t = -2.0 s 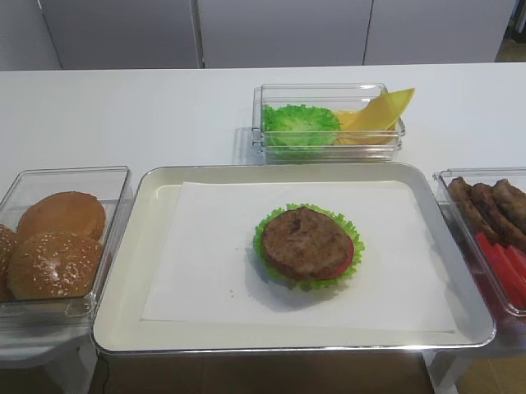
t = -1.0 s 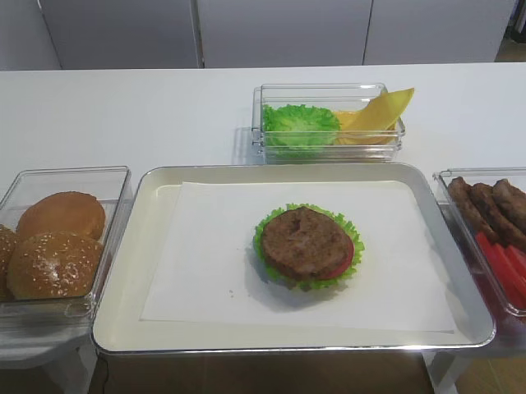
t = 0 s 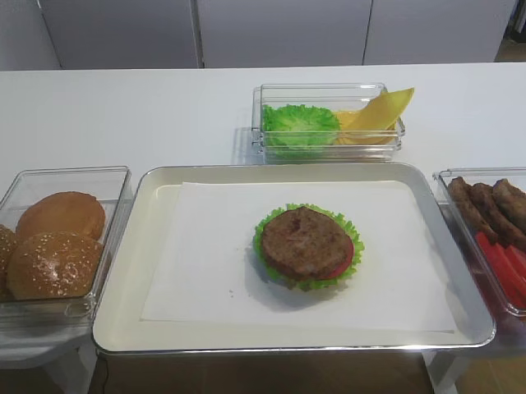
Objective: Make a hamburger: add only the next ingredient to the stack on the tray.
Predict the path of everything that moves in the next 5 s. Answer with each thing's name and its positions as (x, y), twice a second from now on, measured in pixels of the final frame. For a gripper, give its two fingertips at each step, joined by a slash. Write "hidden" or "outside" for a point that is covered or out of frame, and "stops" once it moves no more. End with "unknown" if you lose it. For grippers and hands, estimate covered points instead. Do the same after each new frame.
sesame top bun: (2, 261) (2, 261) (2, 261) (2, 260) (2, 243) (21, 193) (116, 152) (265, 172) (320, 195) (320, 201) (319, 207)
robot's left gripper: outside outside/(6, 234) outside outside outside outside (109, 128)/(120, 120) (260, 166)/(271, 158) (313, 185)/(323, 175) (305, 186)/(314, 176) (309, 203)/(318, 193)

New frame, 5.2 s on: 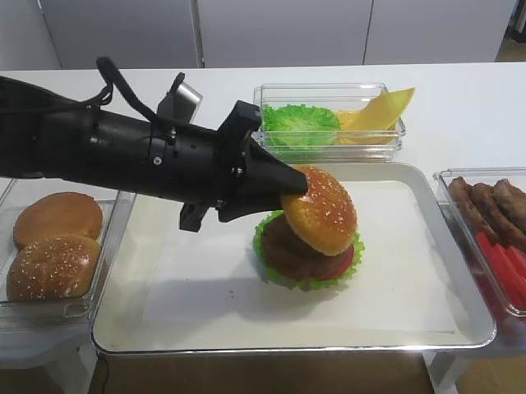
sesame top bun: (319, 209) (316, 213) (313, 218) (309, 222) (303, 226) (299, 228) (299, 231) stops
robot's left gripper: (309, 201)/(317, 191) (303, 209)/(310, 199) (300, 212)/(308, 202) (298, 217)/(308, 205) (290, 227)/(315, 198) (278, 229)/(312, 198) (276, 236)/(311, 207) (272, 236)/(308, 209) (260, 236)/(297, 213) (196, 217)/(240, 209) (45, 215)/(97, 227)

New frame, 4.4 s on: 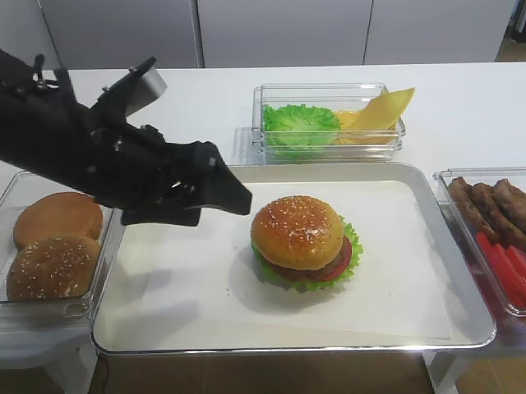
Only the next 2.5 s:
robot's left gripper: (216, 218)/(259, 207) (74, 211)/(127, 220) outside outside stops

